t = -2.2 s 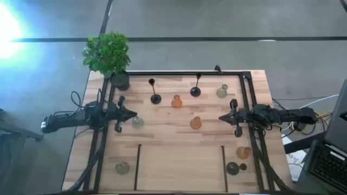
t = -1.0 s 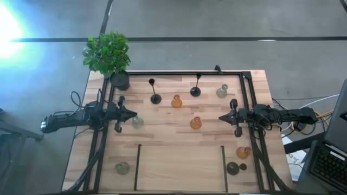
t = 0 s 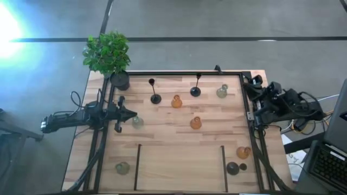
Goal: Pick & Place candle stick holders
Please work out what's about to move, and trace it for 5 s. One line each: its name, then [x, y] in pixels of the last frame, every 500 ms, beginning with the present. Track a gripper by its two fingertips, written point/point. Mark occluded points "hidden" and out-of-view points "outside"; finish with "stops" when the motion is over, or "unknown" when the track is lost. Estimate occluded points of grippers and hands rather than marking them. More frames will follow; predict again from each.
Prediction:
robot's left gripper: [138, 114]/[138, 115] [138, 110]/[138, 111] [133, 101]/[133, 101] [122, 91]/[122, 92] [119, 88]/[119, 88] [119, 88]/[119, 88] [119, 88]/[119, 89] [119, 88]/[119, 89] [119, 88]/[119, 89] [119, 88]/[119, 89] [121, 90]/[121, 90]
robot's right gripper: [240, 84]/[240, 84] [227, 82]/[227, 82] [215, 77]/[215, 77] [218, 85]/[218, 85] [229, 93]/[231, 92] [222, 92]/[227, 87] [222, 95]/[226, 89] [227, 90]/[231, 85] [227, 86]/[230, 82] [225, 87]/[228, 84] [225, 86]/[227, 84]

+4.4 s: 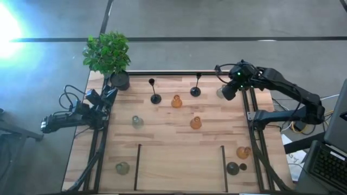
robot's left gripper: [119, 88]/[119, 89] [120, 88]/[119, 89] [131, 93]/[131, 93] [140, 95]/[140, 96] [142, 92]/[143, 94] [145, 95]/[147, 98] [148, 91]/[151, 94] [147, 85]/[154, 89] [150, 85]/[157, 89] [153, 85]/[159, 90] [146, 89]/[150, 94]

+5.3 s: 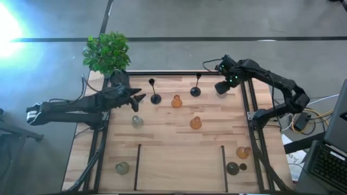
green glass candle holder: [222, 92] [222, 92] [223, 91] [223, 95] [216, 118] [209, 140] [210, 153] stops
robot's right gripper: [224, 88]/[227, 87] [224, 86]/[228, 85] [224, 88]/[227, 87] [227, 85]/[227, 84] [227, 104]/[228, 104] [215, 141]/[216, 141] [215, 150]/[215, 149] [216, 151]/[216, 151] [216, 154]/[216, 153] [215, 153]/[215, 149] [213, 144]/[213, 137]

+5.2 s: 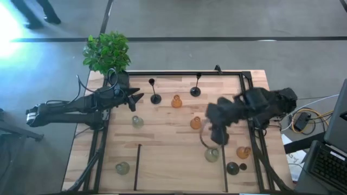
amber glass candle holder: [196, 123] [196, 123] [196, 123] [196, 123] [196, 123] [196, 124] [194, 123] [196, 140] [197, 151] [197, 154] [198, 154]
robot's right gripper: [207, 127]/[209, 122] [201, 112]/[202, 108] [199, 114]/[201, 111] [198, 118]/[201, 115] [196, 119]/[198, 117] [198, 121]/[198, 121] [199, 117]/[199, 117] [198, 139]/[198, 138] [199, 148]/[199, 147] stops

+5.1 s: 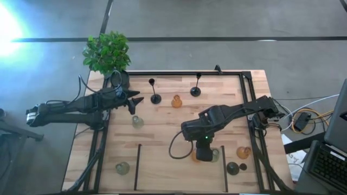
pale green glass candle holder: [137, 122] [137, 122] [137, 122] [137, 122] [137, 122] [137, 122] [137, 122] [137, 122] [137, 122] [137, 122] [149, 120]
robot's left gripper: [140, 90]/[144, 96] [140, 90]/[144, 96] [140, 90]/[144, 96] [140, 90]/[144, 96] [140, 93]/[144, 98] [124, 103]/[128, 107] [129, 110]/[134, 113] [133, 112]/[138, 115] [136, 116]/[140, 119] [138, 119]/[139, 119] [145, 109]/[145, 110]
robot's right gripper: [199, 150]/[199, 149] [199, 150]/[200, 147] [201, 150]/[201, 148] [199, 150]/[199, 146] [194, 140]/[194, 135] [197, 114]/[198, 109] [196, 107]/[197, 102] stops

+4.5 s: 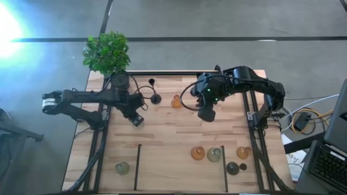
pale green glass candle holder: [137, 122] [149, 120] [158, 125] [164, 135] [170, 145] [174, 150] [175, 152] [175, 154] [175, 155] [174, 153] [171, 152]
robot's left gripper: [138, 119]/[139, 119] [145, 109]/[145, 110] [159, 130]/[159, 131] [169, 139]/[168, 140] [172, 142]/[172, 143] [172, 143]/[172, 144] [175, 145]/[174, 148] [174, 147]/[173, 149] stops
robot's right gripper: [196, 106]/[197, 103] [196, 106]/[197, 103] [199, 105]/[199, 102] [201, 104]/[201, 101] [201, 104]/[201, 100] [201, 103]/[201, 100] [201, 104]/[201, 100] [201, 103]/[202, 100] stops

